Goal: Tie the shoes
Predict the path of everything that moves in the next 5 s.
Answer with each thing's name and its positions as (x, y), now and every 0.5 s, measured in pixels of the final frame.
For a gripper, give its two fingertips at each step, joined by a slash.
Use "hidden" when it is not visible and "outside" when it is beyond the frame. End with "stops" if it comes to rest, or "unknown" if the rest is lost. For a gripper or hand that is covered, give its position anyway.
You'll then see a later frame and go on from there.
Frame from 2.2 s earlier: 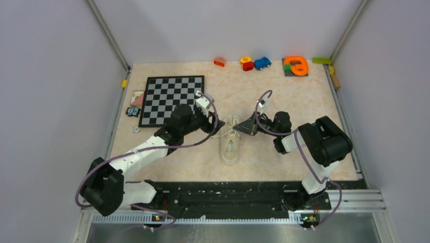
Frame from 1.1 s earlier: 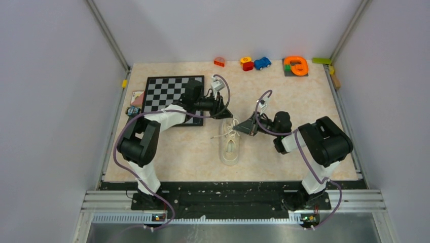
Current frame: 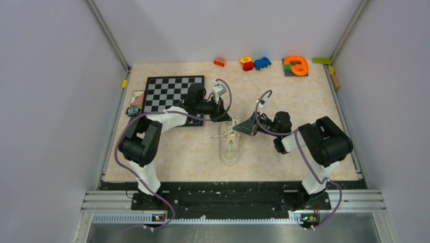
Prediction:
robot's left gripper: (231, 119)/(231, 119) (227, 119)/(227, 119) (228, 129)/(228, 129) (233, 134)/(233, 134) (236, 134)/(236, 134) (234, 133)/(234, 133) (232, 129)/(232, 129) (234, 130)/(234, 130) stops

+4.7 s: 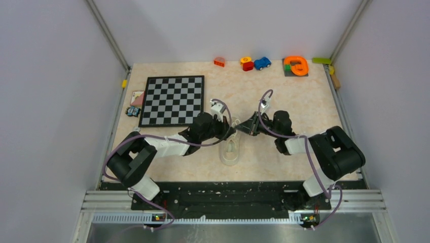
robot's right gripper: (235, 126)/(235, 126) (233, 126)/(233, 126) (234, 127)/(234, 127) (233, 128)/(237, 128) (234, 122)/(242, 122) (247, 123)/(248, 123) (241, 134)/(241, 134) (237, 132)/(238, 131) stops

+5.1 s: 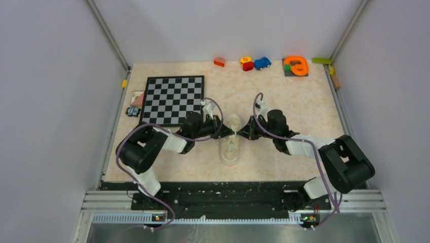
robot's left gripper: (234, 132)/(234, 132) (234, 132)/(234, 132) (234, 132)/(234, 132) (234, 132)/(234, 132) (233, 133)/(233, 133) (233, 132)/(233, 132) (230, 134)/(230, 134) (230, 133)/(230, 133) (230, 123)/(230, 123) (231, 119)/(232, 119) (235, 116)/(237, 119)

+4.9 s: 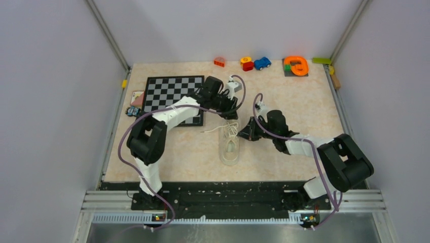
robot's left gripper: (235, 115)/(237, 118) (236, 119)/(237, 120) (224, 121)/(224, 121) (232, 130)/(232, 130) (234, 128)/(234, 128) (236, 129)/(236, 129) (237, 131)/(237, 131) (236, 127)/(237, 127) (235, 126)/(235, 126) (235, 124)/(236, 124) (238, 122)/(238, 122)

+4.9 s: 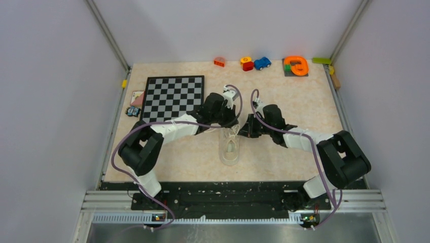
robot's left gripper: (238, 122)/(238, 122) (234, 122)/(234, 122) (236, 128)/(236, 128) (237, 127)/(237, 127) (237, 127)/(237, 127) (237, 127)/(237, 127) (237, 127)/(237, 128) (236, 127)/(238, 128) (236, 127)/(237, 128) (236, 127)/(236, 127) (237, 131)/(237, 131)

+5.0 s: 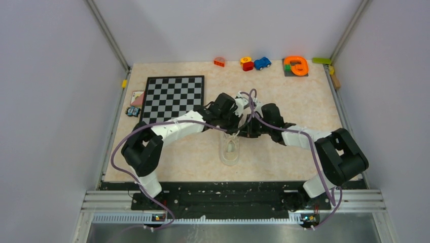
robot's left gripper: (237, 131)/(237, 131) (232, 135)/(232, 135) (231, 141)/(231, 141) (228, 139)/(228, 139) (225, 141)/(225, 141) (225, 139)/(225, 139) (229, 134)/(229, 134) (238, 132)/(238, 132) (239, 131)/(239, 131) stops

